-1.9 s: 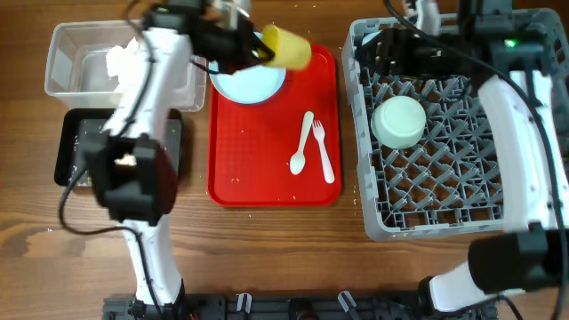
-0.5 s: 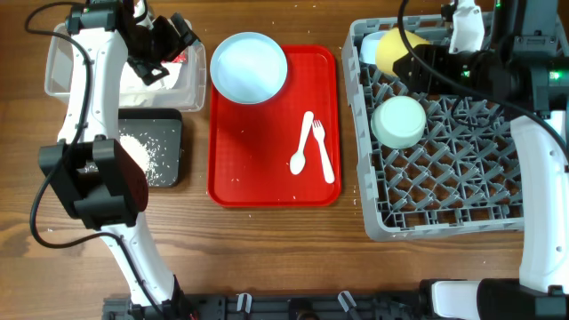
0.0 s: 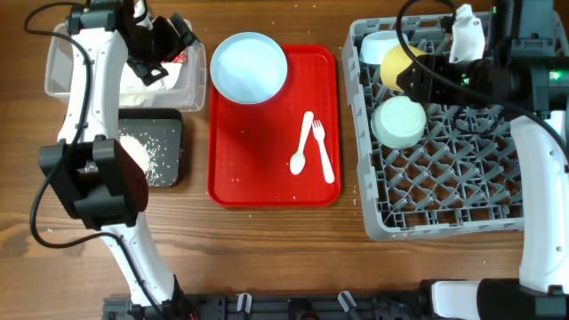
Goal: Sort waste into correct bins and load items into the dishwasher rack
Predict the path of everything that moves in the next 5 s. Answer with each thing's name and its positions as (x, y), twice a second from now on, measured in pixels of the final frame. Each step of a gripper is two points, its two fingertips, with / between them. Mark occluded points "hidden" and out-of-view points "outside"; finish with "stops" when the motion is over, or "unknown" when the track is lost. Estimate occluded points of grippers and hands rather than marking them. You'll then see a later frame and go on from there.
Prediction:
yellow cup: (405, 68) (432, 118) (427, 172) (427, 172) (428, 180) stops
light blue plate: (249, 68) (249, 68) (249, 68) (249, 68) (249, 68) (249, 68) (261, 94) (399, 63) (449, 67) (451, 66) (476, 60)
robot's right gripper: (400, 80)/(429, 82) (428, 126)/(461, 132) (419, 172)/(449, 181) (416, 165)/(444, 174) (352, 44)/(389, 48) (271, 81)/(293, 86) (296, 102)/(296, 102) (460, 41)/(460, 41) (502, 57)/(503, 57) (504, 52)/(504, 52) (523, 33)/(524, 33)

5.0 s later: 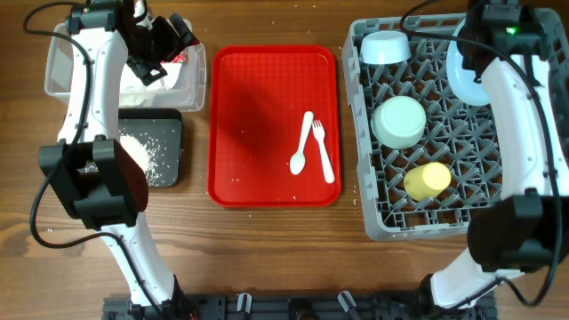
light blue plate: (476, 60) (458, 73) stops
white plastic fork: (324, 151) (324, 151) (324, 151) (324, 151) (324, 151) (324, 152) (325, 155) (326, 157) (332, 165) (401, 139) (374, 139)
robot's right gripper: (523, 33)/(524, 33) (451, 53)/(502, 35) (401, 34)/(451, 17) (304, 89)/(344, 78) (311, 137)/(330, 132) (312, 136)/(328, 132) (312, 143)/(332, 137) (312, 140)/(327, 136) (320, 142)/(329, 140) (392, 103)/(403, 102) (373, 129)/(393, 126)

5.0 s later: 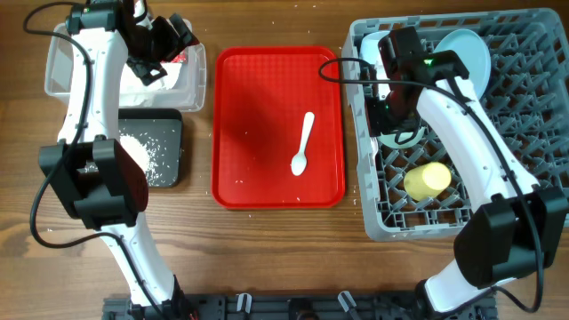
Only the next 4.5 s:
robot's left gripper: (167, 70)/(197, 42) (167, 70)/(197, 42) (167, 70)/(197, 42) (167, 70)/(197, 42) (167, 70)/(197, 42) (167, 70)/(197, 42) (167, 70)/(197, 42) (158, 72)/(190, 45) (129, 137)/(181, 140) (143, 169)/(190, 170)
robot's right gripper: (373, 129)/(393, 126) (291, 155)/(311, 159) (294, 164)/(296, 164) (372, 122)/(375, 121) (366, 161)/(387, 157) (393, 121)/(453, 110) (376, 174)/(422, 160) stops

